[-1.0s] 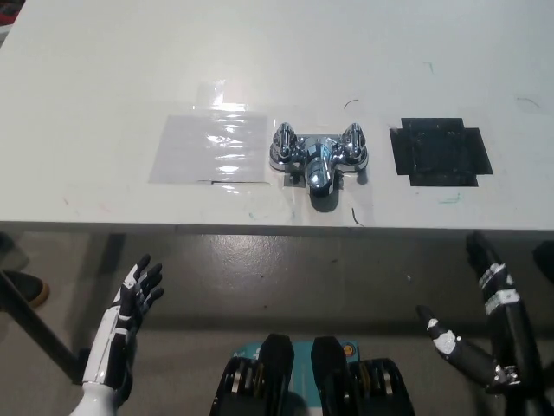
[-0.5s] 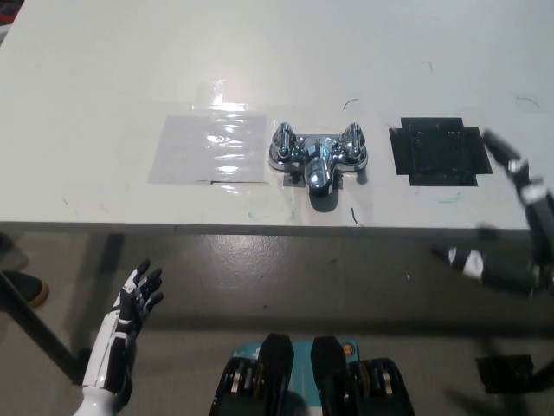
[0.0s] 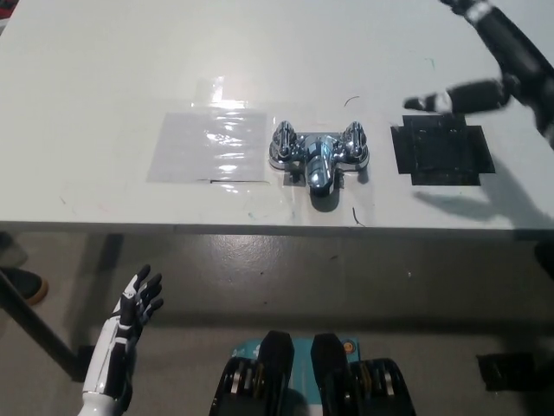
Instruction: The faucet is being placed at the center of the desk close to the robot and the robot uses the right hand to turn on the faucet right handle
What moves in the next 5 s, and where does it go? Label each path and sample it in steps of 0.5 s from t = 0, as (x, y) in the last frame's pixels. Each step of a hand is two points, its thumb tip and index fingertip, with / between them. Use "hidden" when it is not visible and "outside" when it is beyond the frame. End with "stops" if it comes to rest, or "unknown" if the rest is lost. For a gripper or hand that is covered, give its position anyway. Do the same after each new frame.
chrome faucet lever handle: (355, 140) (355, 140) (355, 140) (355, 140) (355, 140) (355, 140) (356, 139) (359, 139) (364, 139) (369, 137) (372, 132)
left robot hand: (123, 296)/(148, 266) (124, 296)/(150, 266) (129, 291)/(154, 262) (131, 287)/(156, 257) (132, 289)/(158, 260) (136, 291)/(162, 261) (138, 289)/(164, 260) (138, 289)/(164, 259) (138, 286)/(164, 256) stops
right robot hand: (404, 105)/(435, 0) (364, 70)/(394, 0) (336, 75)/(347, 5) (336, 98)/(336, 25) (343, 134)/(333, 81) (346, 153)/(339, 98) (345, 157)/(342, 97) (347, 155)/(355, 97) (359, 151)/(374, 102) (364, 149)/(378, 98) (362, 157)/(379, 103)

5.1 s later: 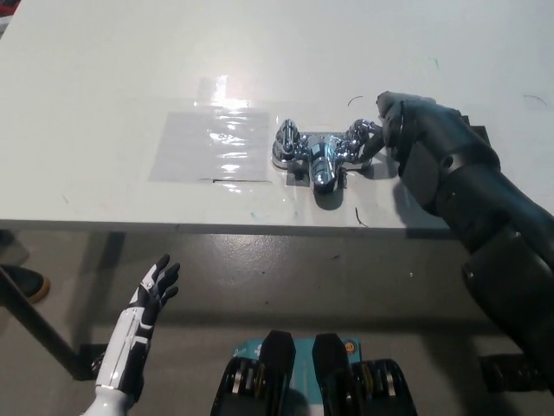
chrome faucet lever handle: (373, 131) (374, 127) (374, 123) (375, 119) (372, 121) (372, 123) stops
left robot hand: (141, 285)/(167, 256) (142, 286)/(169, 257) (143, 285)/(172, 256) (145, 284)/(173, 254) (146, 281)/(174, 252) (148, 281)/(175, 252) (150, 284)/(177, 254) (154, 272)/(181, 244) (159, 243)/(186, 216) (154, 214)/(181, 185) (145, 202)/(173, 173)
right robot hand: (361, 159)/(379, 104) (363, 157)/(378, 97) (375, 140)/(391, 76) (392, 126)/(406, 60) (392, 111)/(398, 55) (385, 130)/(386, 76) (421, 168)/(409, 110) outside outside (451, 302)/(494, 173) (427, 302)/(471, 188)

